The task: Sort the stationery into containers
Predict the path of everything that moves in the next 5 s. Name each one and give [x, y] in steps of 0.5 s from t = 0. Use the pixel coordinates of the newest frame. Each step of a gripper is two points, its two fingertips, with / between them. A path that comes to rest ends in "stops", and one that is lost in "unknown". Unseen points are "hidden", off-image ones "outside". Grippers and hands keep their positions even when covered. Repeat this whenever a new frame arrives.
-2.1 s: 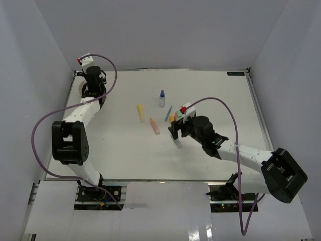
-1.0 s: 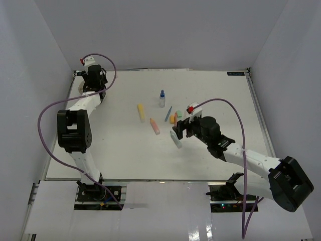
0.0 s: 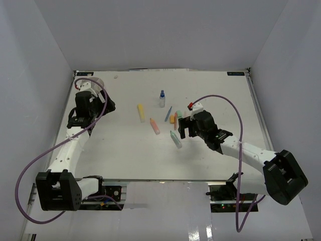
thin orange pen: [176, 121] [176, 121] [176, 121] hidden hidden hidden hidden [174, 112] [169, 112] stops
robot's left gripper: [99, 109]/[114, 103] [99, 107]/[113, 102] [102, 107]/[116, 102] [104, 113]/[118, 109] [104, 114]/[118, 109] [104, 114]/[118, 109] [106, 115]/[120, 110] [123, 117]/[133, 113] [152, 114]/[161, 113] [164, 113]/[173, 113] [170, 115]/[176, 115]
robot's right gripper: [179, 129]/[194, 124] [180, 129]/[195, 124] [178, 124]/[193, 120] [175, 125]/[187, 122] [172, 128]/[182, 125] [175, 126]/[179, 125] [177, 125]/[178, 125] [179, 122]/[180, 122] [170, 119]/[171, 118] [168, 121]/[169, 121] [169, 122]/[170, 122]

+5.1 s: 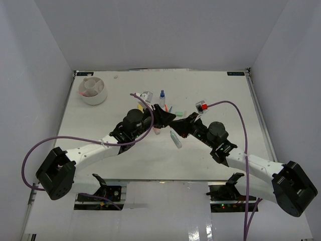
thin orange pen: [168, 113] [158, 112] [148, 110] [141, 111] [141, 117] [140, 118] [141, 118] [146, 119] [152, 120] [150, 123] [149, 123]
clear pen cap: [185, 113] hidden hidden hidden [185, 113] [185, 113] [185, 113] hidden [166, 95] [154, 104] [151, 107]
robot's left gripper: [171, 115]/[175, 115] [173, 115]/[174, 115] [148, 108]/[149, 108] [145, 117]/[146, 118] [143, 120]/[144, 121] [143, 120]/[144, 120] [143, 120]/[144, 120] [151, 121]/[152, 122] [158, 122]/[159, 123] [155, 123]/[156, 124] [155, 122]/[156, 124]
robot's right gripper: [169, 122]/[170, 122] [169, 122]/[170, 122] [175, 124]/[187, 120] [182, 103]/[194, 103] [182, 111]/[189, 111] [184, 112]/[188, 112] [186, 112]/[187, 112] [184, 98]/[185, 98] [164, 95]/[165, 94] [154, 102]/[154, 101] [150, 106]/[151, 105]

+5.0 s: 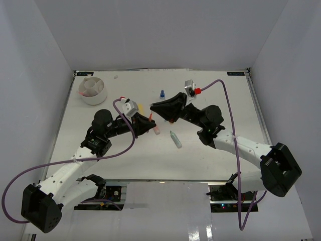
clear pen cap: [151, 107] [150, 108] [149, 110] [149, 110] [148, 111] [148, 111] [153, 110] [158, 108] [162, 105] [157, 106] [152, 106]
robot's right gripper: [150, 106]/[151, 105] [148, 108]/[149, 107] [148, 108]/[148, 107] [148, 109]/[148, 108] [147, 110]/[147, 109] [147, 110]/[147, 109] [151, 109]/[151, 108] [156, 106]/[157, 106] [163, 101]/[164, 101] [156, 104]/[157, 103] [151, 104]/[152, 103]

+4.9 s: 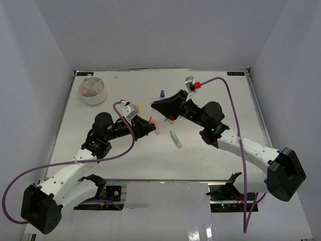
thin orange pen: [149, 126] [149, 125] [149, 124] [148, 124] [151, 116] [152, 115] [153, 115] [152, 118] [150, 120] [148, 121] [150, 117]
clear pen cap: [152, 105] [148, 109] [149, 111] [149, 111] [150, 107] [151, 107] [153, 107] [152, 109] [150, 112] [149, 113] [151, 108]
robot's left gripper: [155, 126]/[156, 127] [155, 125]/[156, 126] [155, 124]/[155, 126] [155, 124]/[155, 125] [157, 117]/[158, 118] [158, 115]/[159, 116] [159, 116]/[160, 118] [158, 118]/[158, 119] [155, 120]/[156, 122] [153, 121]/[154, 122] [154, 115]/[155, 117]
robot's right gripper: [152, 104]/[152, 103] [147, 108]/[147, 107] [147, 110]/[148, 109] [148, 110]/[148, 109] [148, 105]/[148, 104] [150, 105]/[150, 104] [152, 107]/[152, 106] [151, 108]/[151, 107] [148, 113]/[149, 111] [148, 114]/[149, 113] [150, 110]/[150, 109]

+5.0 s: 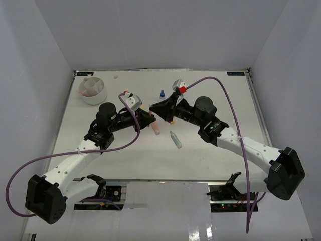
thin orange pen: [150, 116] [148, 122] [148, 124] [145, 119] [127, 103] hidden hidden hidden hidden hidden hidden
clear pen cap: [151, 108] [150, 114] [150, 116] [146, 111] [125, 96] hidden hidden hidden hidden hidden hidden
robot's left gripper: [154, 116]/[155, 117] [153, 123]/[154, 125] [153, 125]/[154, 127] [151, 119]/[152, 120] [131, 102]/[133, 102] [99, 93]/[101, 92] [83, 93]/[85, 93] [78, 86]/[79, 85] [80, 84]/[82, 83] [84, 88]/[85, 87] [85, 87]/[86, 86]
robot's right gripper: [150, 110]/[150, 109] [150, 115]/[151, 114] [150, 117]/[151, 115] [155, 128]/[161, 120] [166, 132]/[179, 120] [175, 134]/[189, 125] [175, 135]/[189, 126] [174, 137]/[187, 128] [173, 138]/[186, 128] stops

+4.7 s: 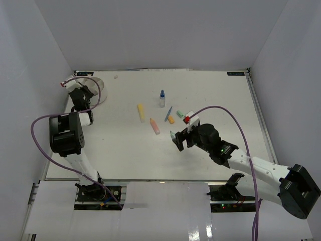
thin blue pen: [169, 113] [169, 113] [169, 113] hidden hidden hidden hidden hidden [179, 109] [172, 112] [165, 114]
robot's left gripper: [84, 86]/[85, 86] [83, 88]/[88, 85] [78, 86]/[87, 81] [75, 88]/[89, 80] [93, 106]/[108, 102] [101, 114]/[116, 111] [101, 114]/[116, 111] [102, 114]/[116, 111] [108, 115]/[122, 112] [137, 116]/[146, 116] [158, 116]/[167, 117]
robot's right gripper: [173, 139]/[185, 129] [172, 140]/[185, 130] [173, 139]/[185, 129] [174, 133]/[189, 126] [166, 125]/[178, 122] [163, 123]/[170, 122] [164, 119]/[170, 119] [168, 119]/[169, 119] [175, 120]/[177, 120] [173, 121]/[174, 121] [165, 122]/[167, 122]

